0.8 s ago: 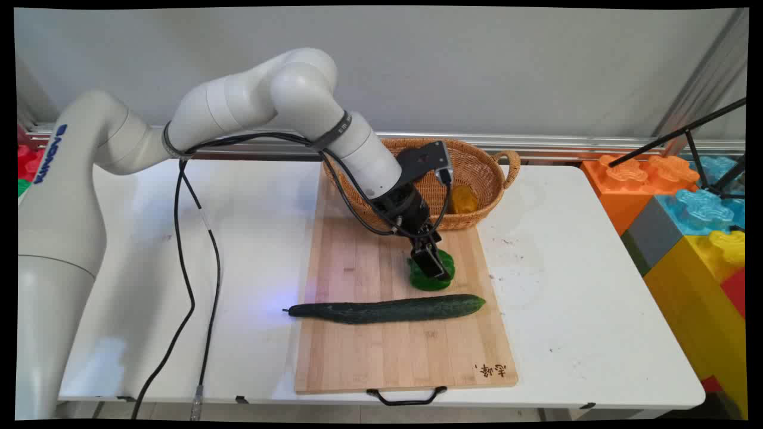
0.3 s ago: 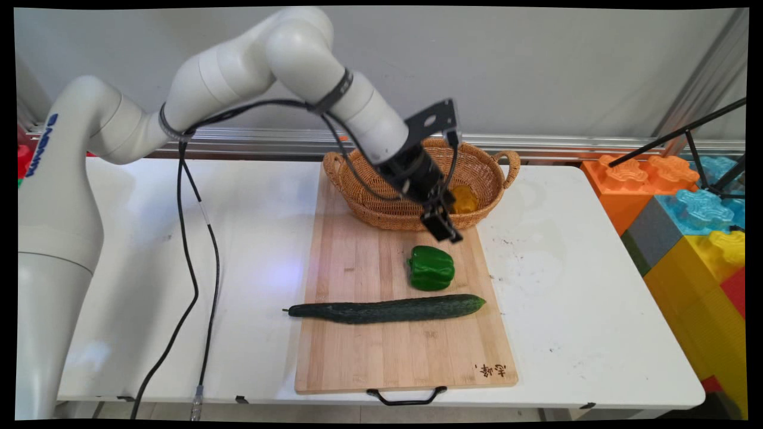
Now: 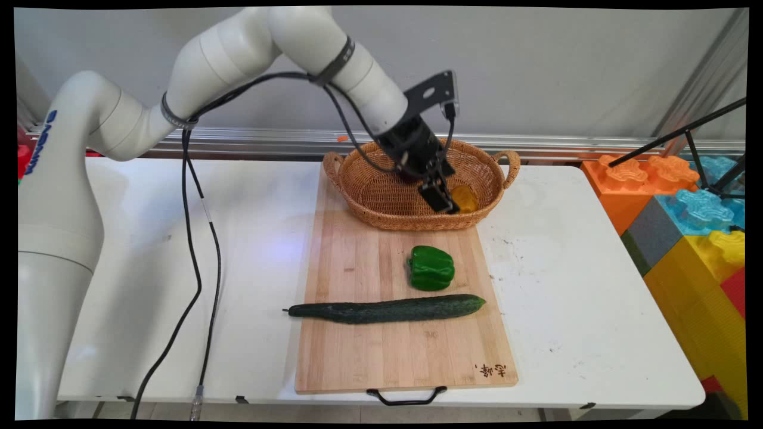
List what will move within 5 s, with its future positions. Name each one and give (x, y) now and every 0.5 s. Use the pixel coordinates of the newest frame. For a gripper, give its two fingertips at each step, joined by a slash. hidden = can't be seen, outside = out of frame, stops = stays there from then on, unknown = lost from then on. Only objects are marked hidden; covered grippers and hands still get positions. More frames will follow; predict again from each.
yellow bell pepper: (463, 199) (463, 199) (463, 199) (463, 199) (463, 199) (463, 199) (463, 199) (463, 199) (464, 200) (464, 196) (464, 165)
black two-finger gripper: (454, 211)/(449, 173) (456, 193)/(452, 158) (458, 192)/(454, 160) (462, 195)/(456, 167) (465, 201)/(458, 174) (467, 205)/(460, 179) (468, 209)/(460, 183) (467, 211)/(459, 186) (461, 212)/(457, 188) (461, 204)/(458, 183) (463, 173)/(459, 153)

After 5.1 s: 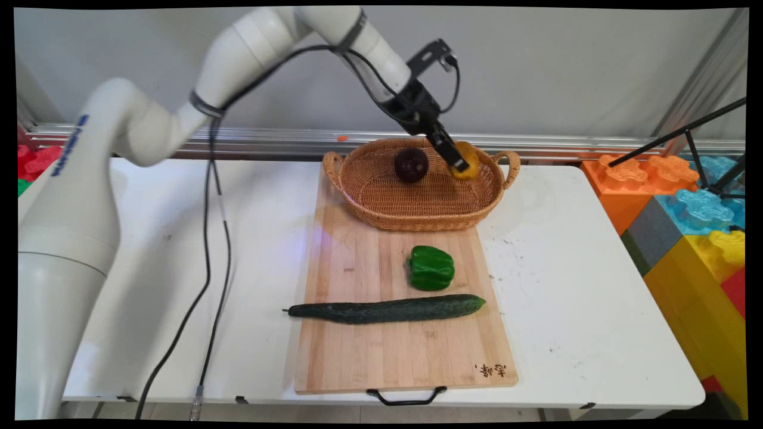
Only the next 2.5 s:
yellow bell pepper: (464, 161) (417, 173) (377, 188) (354, 211) (356, 237) (358, 257)
black two-finger gripper: (464, 168)/(459, 149) (415, 181)/(411, 161) (374, 198)/(371, 175) (350, 221)/(348, 196) (351, 248)/(351, 221) (353, 269)/(353, 242)

